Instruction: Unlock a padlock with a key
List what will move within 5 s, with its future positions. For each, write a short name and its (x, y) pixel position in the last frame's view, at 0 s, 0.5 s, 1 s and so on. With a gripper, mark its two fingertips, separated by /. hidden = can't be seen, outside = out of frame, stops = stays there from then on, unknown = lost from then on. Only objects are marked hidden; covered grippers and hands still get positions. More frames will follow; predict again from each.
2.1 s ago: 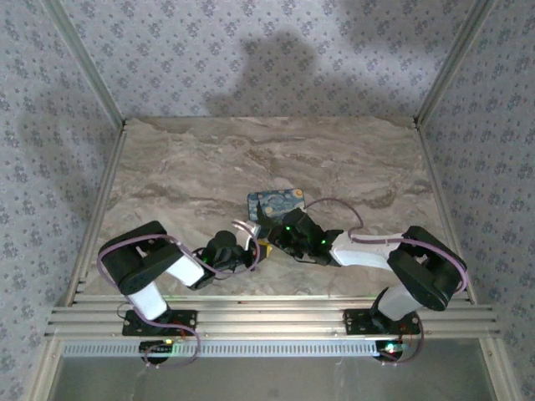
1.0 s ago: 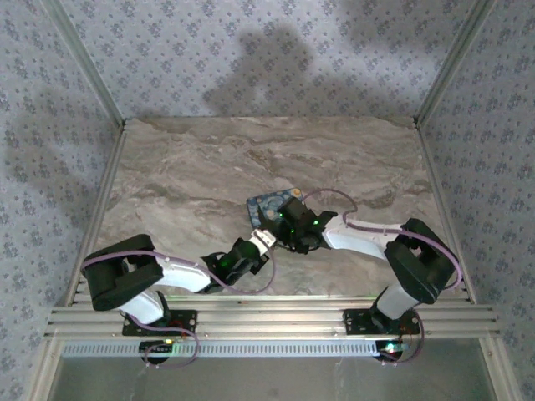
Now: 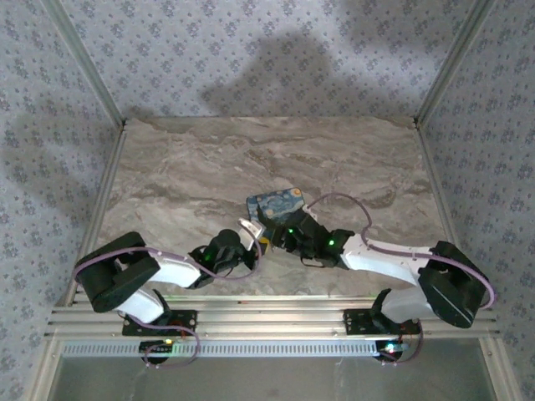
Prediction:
Starry Night tin box: (277, 214) (277, 213) (278, 211) (277, 210) (272, 208) (267, 203) (266, 199) (264, 196) stops
small silver key: hidden hidden hidden hidden hidden (257, 240) (252, 236) (247, 230) (245, 231) stops
robot's left gripper: (268, 241)/(268, 241) (266, 239)/(266, 239) (264, 240)/(265, 240) (251, 241)/(252, 242) (245, 243)/(250, 245) (247, 243)/(252, 242) (245, 238)/(249, 236) (243, 227)/(245, 224) (237, 227)/(238, 220) stops
robot's right gripper: (277, 237)/(290, 242) (276, 236)/(289, 241) (278, 238)/(286, 241) (273, 238)/(278, 240) (264, 235)/(269, 237) (259, 230)/(259, 231) (254, 226)/(255, 226) (249, 222)/(249, 222) (248, 223)/(248, 223) stops

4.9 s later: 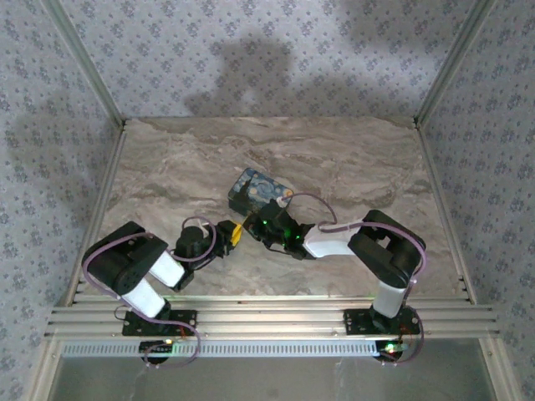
small silver key: (242, 231) (242, 230) (241, 229) (239, 231) (237, 234) (237, 234) (240, 233) (242, 230) (244, 228) (249, 228) (255, 232)
robot's left gripper: (240, 229)/(240, 224) (241, 226)/(241, 225) (240, 225)/(240, 224) (236, 225)/(236, 225) (235, 234)/(237, 234) (230, 235)/(232, 230) (233, 237)/(233, 229) (240, 228)/(240, 222) (244, 224)/(244, 223) (248, 226)/(248, 225) (256, 231)/(256, 231)
robot's right gripper: (245, 223)/(245, 223) (245, 222)/(245, 223) (244, 222)/(244, 222) (240, 222)/(240, 222) (240, 231)/(240, 231) (242, 230)/(242, 230) (244, 226)/(245, 226) (245, 223)/(245, 223) (247, 219)/(247, 219) (251, 222)/(251, 222) (255, 226)/(261, 230)

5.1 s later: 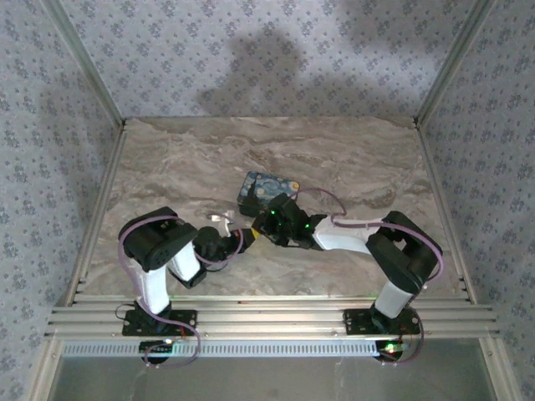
robot's right gripper: (255, 226)/(263, 232) (264, 228)/(276, 237) (263, 220)/(274, 229) (258, 215)/(268, 223) (261, 218)/(266, 222) (258, 217)/(269, 225) (257, 218)/(270, 227) (259, 220)/(271, 229) (261, 222)/(273, 230) (260, 225)/(269, 231) (257, 226)/(267, 232)

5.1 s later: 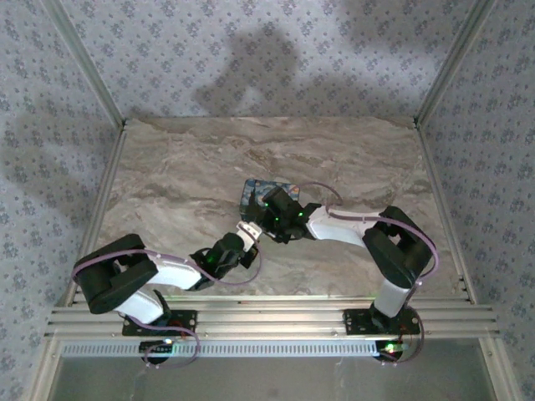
Starry Night tin box: (268, 202) (267, 202) (270, 203) (274, 205) (278, 206) (282, 204) stops
small blue padlock: hidden hidden (275, 227) (280, 227) (288, 226) (296, 223) (305, 217) hidden hidden hidden (224, 216)
small silver key: hidden hidden (273, 239) (279, 239) (289, 240) (295, 236) (300, 228) hidden hidden hidden (225, 223)
robot's left gripper: (257, 236)/(257, 237) (256, 237)/(257, 237) (250, 229)/(259, 235) (237, 223)/(247, 228) (235, 230)/(245, 233) (235, 228)/(245, 232) (232, 227)/(242, 230) (217, 226)/(234, 230) (166, 208)/(197, 204) (156, 231)/(186, 222) (160, 224)/(190, 218)
robot's right gripper: (258, 227)/(266, 232) (262, 230)/(262, 230) (269, 231)/(269, 231) (285, 223)/(285, 223) (291, 231)/(291, 231) (298, 224)/(298, 224) (305, 219)/(305, 219) (317, 218)/(317, 218) (255, 206)/(255, 206) (206, 212)/(217, 212) (215, 188)/(236, 187)

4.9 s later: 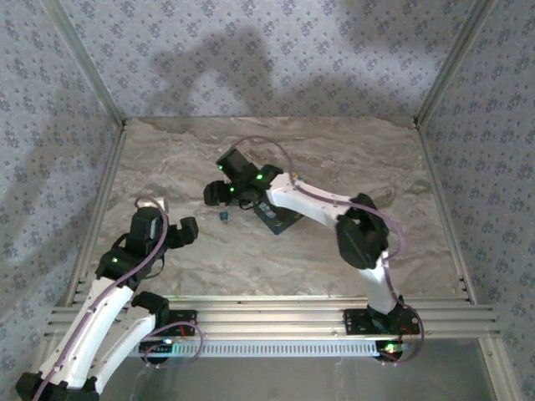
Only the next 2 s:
robot's left gripper: (160, 228)/(190, 222) (160, 200)/(192, 199) (148, 205)/(177, 202) (151, 196)/(180, 193) (152, 193)/(180, 190)
robot's right gripper: (209, 197)/(227, 196) (317, 176)/(348, 181) (358, 193)/(389, 196) (359, 191)/(389, 192) (361, 189)/(391, 191)

